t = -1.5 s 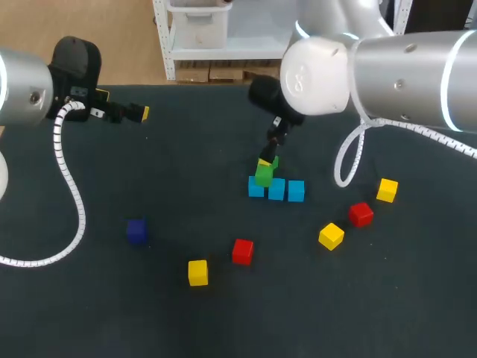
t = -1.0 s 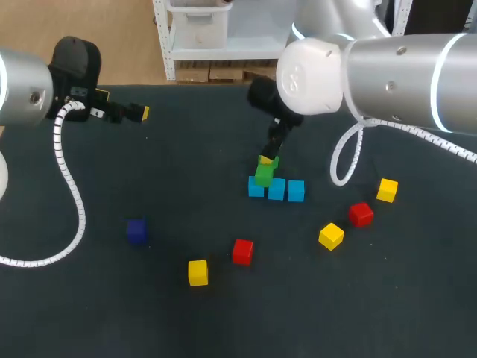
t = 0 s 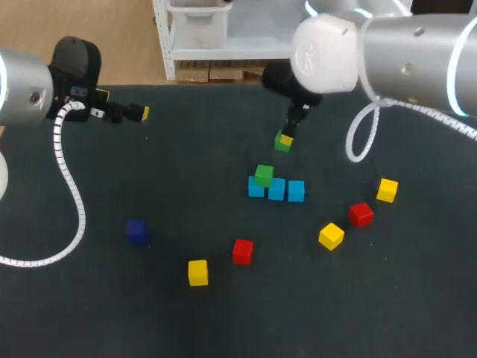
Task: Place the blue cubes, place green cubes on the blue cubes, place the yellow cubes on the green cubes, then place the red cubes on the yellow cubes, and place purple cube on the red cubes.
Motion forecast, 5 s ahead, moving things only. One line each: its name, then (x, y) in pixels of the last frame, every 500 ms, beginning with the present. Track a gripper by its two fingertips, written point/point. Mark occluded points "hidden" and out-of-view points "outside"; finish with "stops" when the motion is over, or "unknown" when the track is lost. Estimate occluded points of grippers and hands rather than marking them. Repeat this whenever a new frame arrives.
green cube: (283, 142) (287, 154) (291, 167) (293, 177) (292, 178) stops
robot's right gripper: (286, 142)/(289, 134) (299, 156)/(301, 147) (301, 171)/(300, 162) (297, 179)/(295, 169) (296, 183)/(295, 173) (294, 182)/(293, 172) (294, 183)/(293, 173) (294, 181)/(293, 170) (294, 182)/(293, 171) stops

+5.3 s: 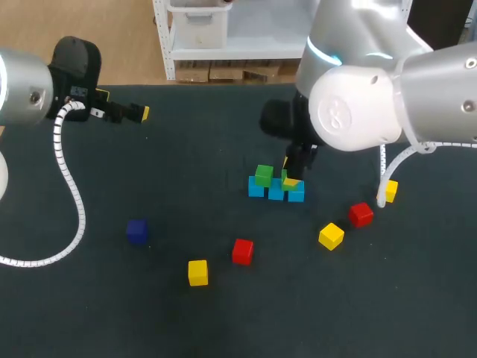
robot's right gripper: (289, 183)/(289, 171) (288, 183)/(287, 172) (288, 188)/(287, 164) (278, 184)/(277, 155) (267, 184)/(267, 160) (265, 183)/(265, 168) (264, 184)/(264, 165) (273, 176)/(274, 144) (309, 179)/(317, 148) (322, 221)/(341, 190) (328, 246)/(347, 217)

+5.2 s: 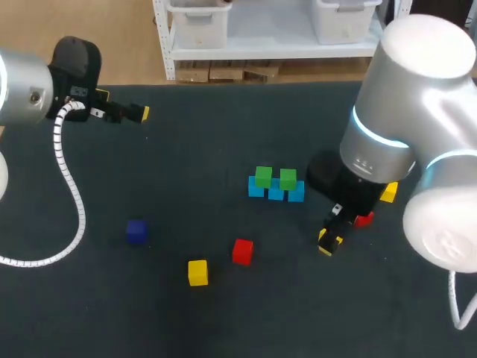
yellow cube: (331, 236) (331, 236) (331, 216) (320, 188) (299, 179) (288, 170) (279, 164) (277, 164) stops
robot's right gripper: (328, 251)/(349, 222) (328, 243)/(337, 230) (332, 216)/(337, 205) (323, 194)/(320, 179) (301, 185)/(297, 171) (285, 174)/(283, 161) (280, 171)/(279, 160) (278, 168)/(277, 156) stops

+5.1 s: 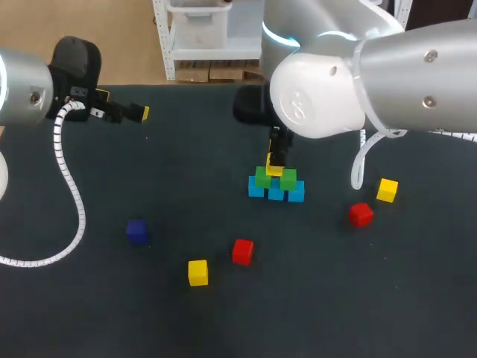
robot's right gripper: (276, 170)/(275, 153) (282, 170)/(282, 141) (278, 174)/(277, 150) (278, 167)/(278, 156) (279, 168)/(279, 157) (278, 176)/(277, 147) (305, 156)/(309, 124) (358, 167)/(357, 133) (384, 189)/(383, 155) (387, 200)/(387, 168) (390, 211)/(392, 180)

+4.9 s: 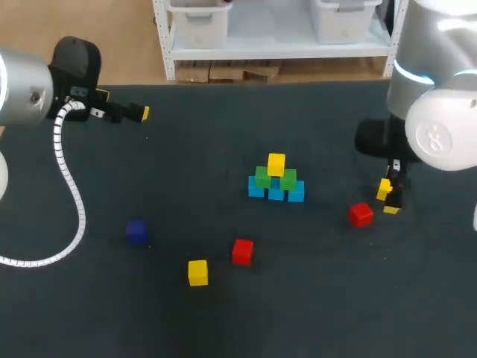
yellow cube: (387, 190) (386, 190) (379, 185) (352, 166) (321, 164) (303, 166) (296, 166) stops
robot's right gripper: (391, 210)/(392, 179) (390, 203)/(392, 186) (387, 190)/(387, 179) (358, 173)/(356, 160) (327, 170)/(323, 157) (307, 173)/(304, 160) (300, 171)/(298, 160) (299, 171)/(297, 159) (298, 172)/(296, 161) (297, 174)/(294, 159) (301, 183)/(295, 148)

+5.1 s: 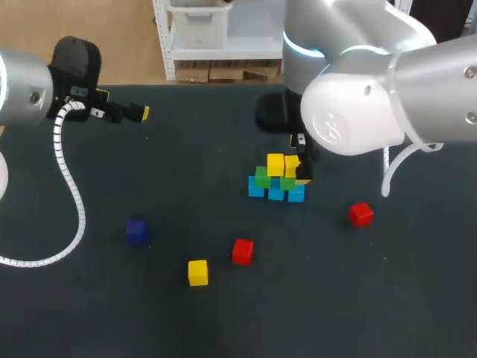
robot's left gripper: (106, 99)/(143, 113) (106, 99)/(143, 113) (106, 99)/(143, 113) (106, 99)/(143, 113) (106, 99)/(143, 113) (106, 99)/(143, 113) (106, 99)/(143, 113) (109, 98)/(145, 115) (139, 118)/(166, 150) (165, 165)/(178, 207) (181, 204)/(188, 250)
robot's right gripper: (301, 182)/(296, 147) (311, 170)/(311, 137) (346, 145)/(354, 117) (374, 127)/(393, 106) (382, 127)/(407, 107) (391, 116)/(420, 97) stops

